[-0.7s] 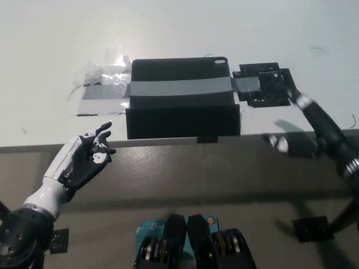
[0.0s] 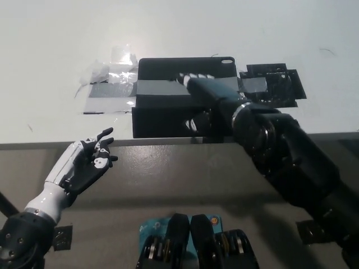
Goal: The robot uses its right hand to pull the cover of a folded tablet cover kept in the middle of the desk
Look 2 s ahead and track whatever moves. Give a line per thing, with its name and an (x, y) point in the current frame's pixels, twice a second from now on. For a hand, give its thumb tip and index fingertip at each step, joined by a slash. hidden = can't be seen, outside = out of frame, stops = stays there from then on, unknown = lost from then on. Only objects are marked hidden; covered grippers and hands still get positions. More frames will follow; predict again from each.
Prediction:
black tablet cover: (188, 99) (184, 99) (183, 100) (184, 101) (188, 112)
left robot hand: (112, 140)/(112, 129) (113, 139)/(113, 128) (113, 136)/(114, 126) (115, 134)/(116, 124) (116, 132)/(117, 121)
right robot hand: (184, 123)/(174, 77) (197, 137)/(184, 100) (196, 142)/(187, 108) (193, 149)/(190, 116) (201, 159)/(201, 130)

